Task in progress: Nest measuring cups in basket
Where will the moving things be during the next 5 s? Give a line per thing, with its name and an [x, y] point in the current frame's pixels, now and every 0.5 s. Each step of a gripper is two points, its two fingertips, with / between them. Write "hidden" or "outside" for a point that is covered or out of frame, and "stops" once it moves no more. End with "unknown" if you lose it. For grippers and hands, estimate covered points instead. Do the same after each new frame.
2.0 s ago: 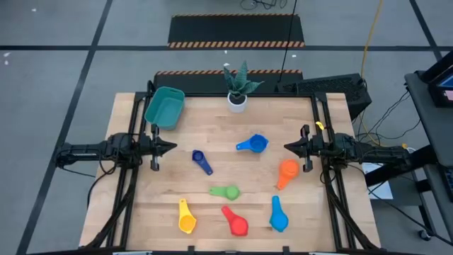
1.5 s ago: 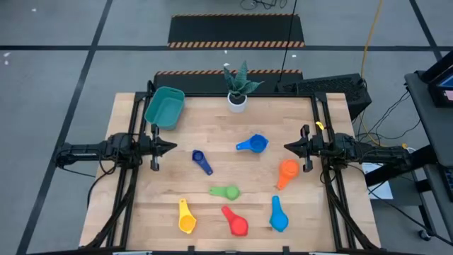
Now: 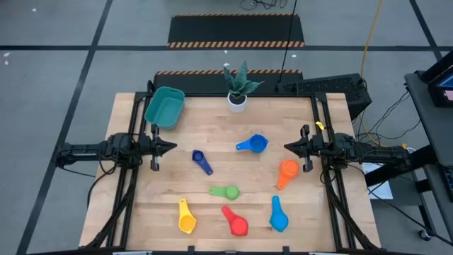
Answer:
robot's right gripper: [284, 147]/[284, 147] [284, 147]/[284, 147] [284, 147]/[284, 147] [284, 147]/[284, 147] [285, 150]/[285, 150] [278, 171]/[278, 170] [278, 197]/[277, 194] [281, 196]/[280, 189] [281, 190]/[281, 183] [281, 188]/[281, 181] [280, 182]/[281, 177]

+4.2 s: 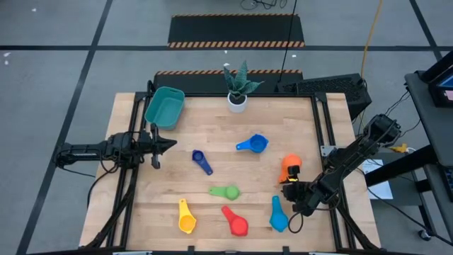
orange measuring cup: [290, 168] [289, 167] [289, 166] [288, 166] [272, 163] [263, 161] [257, 161] [251, 161] [245, 158] [234, 149] [228, 140]
robot's left gripper: [177, 143]/[177, 143] [177, 143]/[177, 143] [177, 143]/[177, 143] [177, 141]/[177, 142] [183, 145]/[183, 150] [207, 154]/[207, 164] [239, 160]/[238, 177] [253, 164]/[253, 176] [253, 168]/[253, 168] [236, 152]/[236, 152] [228, 147]/[228, 148]
robot's right gripper: [281, 190]/[280, 183] [281, 185]/[281, 179] [281, 181]/[281, 178] [279, 181]/[279, 181] [263, 170]/[263, 170] [251, 165]/[251, 165] [248, 168]/[248, 168] [247, 169]/[247, 169] [247, 167]/[248, 165] [254, 161]/[257, 155] [251, 152]/[255, 146]

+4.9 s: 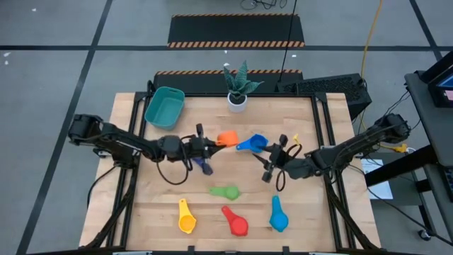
orange measuring cup: [226, 140] [234, 141] [236, 142] [241, 145] [247, 153] [255, 167] [263, 171] stops
robot's left gripper: [227, 145]/[227, 146] [234, 149]/[234, 149] [234, 150]/[235, 151] [233, 151]/[234, 156] [218, 137]/[224, 151] [214, 135]/[219, 148] [215, 135]/[219, 147] [215, 137]/[220, 149] [215, 138]/[220, 150] stops
robot's right gripper: [253, 153]/[256, 147] [245, 150]/[248, 144] [245, 145]/[247, 141] [249, 142]/[249, 142] [257, 147]/[257, 147] [265, 164]/[265, 164] [274, 167]/[274, 167] stops

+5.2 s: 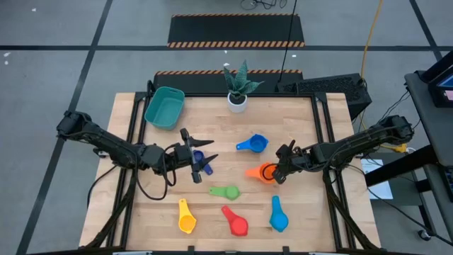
royal blue measuring cup: [253, 144] [253, 144] [253, 144] [253, 144] [253, 144] [253, 144] [253, 144] [253, 144] [254, 144] [256, 145] [262, 163]
robot's left gripper: [215, 141]/[219, 154] [216, 140]/[220, 152] [228, 139]/[231, 150] [236, 139]/[239, 152] [239, 138]/[242, 154] [238, 138]/[242, 152] [240, 141]/[242, 151] [241, 141]/[243, 150] [241, 144]/[242, 150] [243, 144]/[244, 150] [248, 160]/[248, 166]
robot's right gripper: [275, 167]/[277, 165] [267, 163]/[269, 160] [266, 156]/[268, 153] [266, 156]/[267, 153] [266, 159]/[268, 155] [266, 160]/[268, 156] [266, 160]/[268, 156] [266, 160]/[268, 156] [266, 160]/[268, 156] [264, 159]/[266, 155] [270, 155]/[271, 151]

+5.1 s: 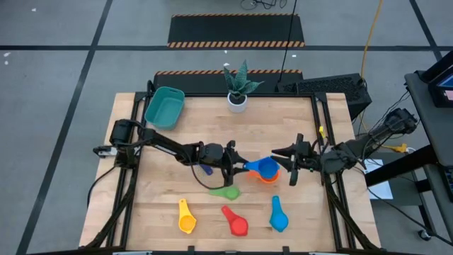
robot's left gripper: [249, 164]/[249, 170] [249, 166]/[249, 172] [249, 166]/[249, 173] [249, 167]/[249, 173] [250, 167]/[251, 174] [250, 167]/[250, 174] [249, 166]/[250, 176] [249, 165]/[250, 176] [249, 164]/[249, 175] [240, 160]/[240, 171] [229, 184]/[226, 196]
robot's right gripper: [270, 155]/[271, 151] [270, 153]/[271, 149] [270, 153]/[271, 149] [270, 154]/[271, 149] [270, 154]/[271, 149] [270, 154]/[271, 149] [270, 154]/[271, 149] [270, 154]/[271, 149] [268, 157]/[269, 152] [264, 163]/[265, 159] [250, 179]/[251, 175]

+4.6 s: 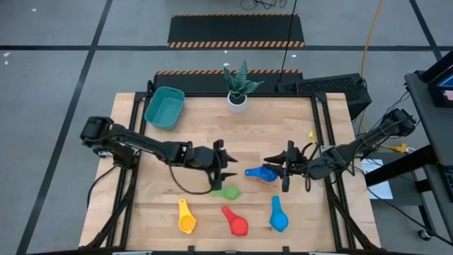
robot's left gripper: [238, 162]/[237, 174] [226, 190]/[222, 202] [213, 210]/[207, 222] [217, 208]/[212, 219] [220, 205]/[215, 215] [221, 204]/[215, 210] [219, 206]/[212, 210] [223, 200]/[215, 202] [218, 214]/[210, 214] [221, 207]/[213, 207] [220, 205]/[214, 205]
robot's right gripper: [262, 164]/[264, 160] [246, 185]/[247, 181] [235, 231]/[235, 226] [244, 242]/[244, 239] [246, 232]/[246, 231] [245, 227]/[245, 227] stops

